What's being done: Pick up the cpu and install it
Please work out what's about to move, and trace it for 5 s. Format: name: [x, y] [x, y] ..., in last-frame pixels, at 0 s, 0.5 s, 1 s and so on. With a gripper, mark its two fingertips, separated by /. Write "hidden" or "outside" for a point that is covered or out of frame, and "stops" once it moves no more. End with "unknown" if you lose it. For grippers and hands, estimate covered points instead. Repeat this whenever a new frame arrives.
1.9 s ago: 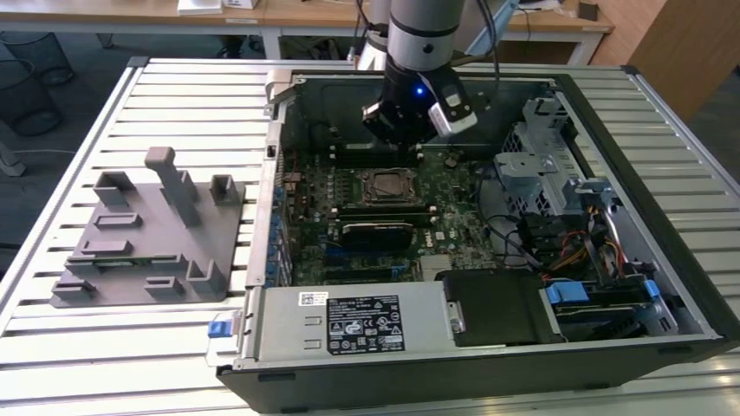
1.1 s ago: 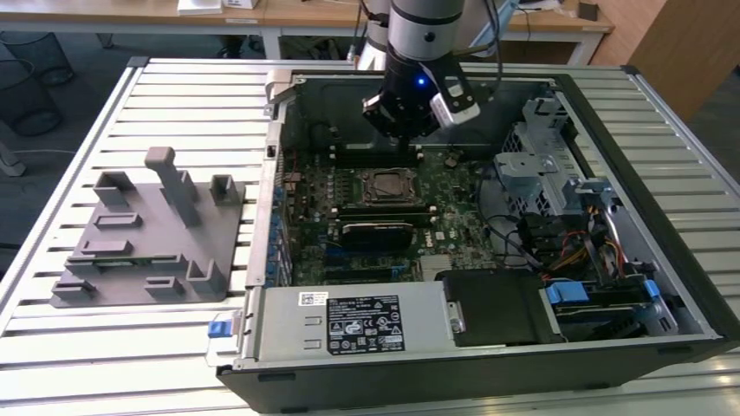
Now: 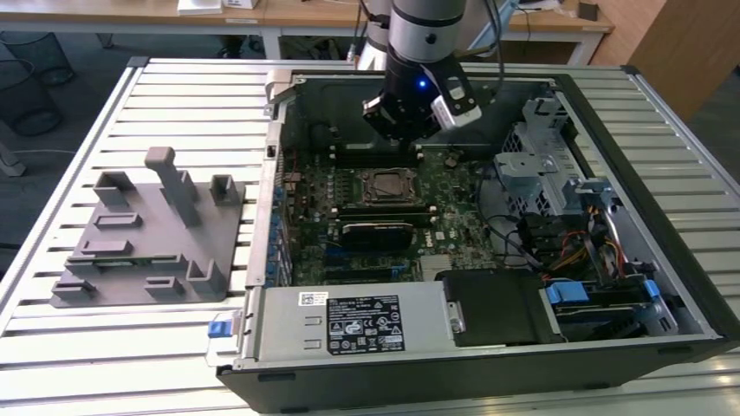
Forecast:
gripper: [401, 162]/[400, 162] [401, 165]/[401, 165] [402, 166]/[401, 166] [402, 162]/[402, 162] [403, 164]/[402, 164] [403, 167]/[403, 167] [404, 169]/[403, 169] [404, 168]/[404, 168] [405, 171]/[404, 171] [405, 177]/[404, 177] [402, 179]/[402, 179]

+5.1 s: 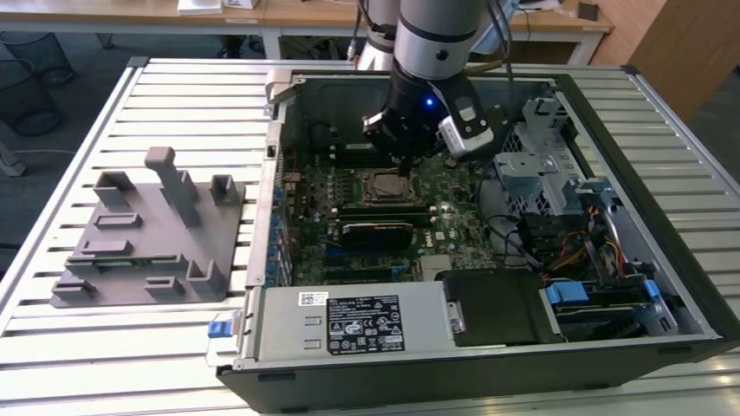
gripper: [402, 180]/[401, 180] [399, 186]/[398, 186] [392, 190]/[392, 190] [389, 192]/[389, 192] [385, 196]/[384, 196] [378, 198]/[377, 198] [377, 201]/[377, 201] [374, 204]/[374, 204] [372, 205]/[372, 205] stops

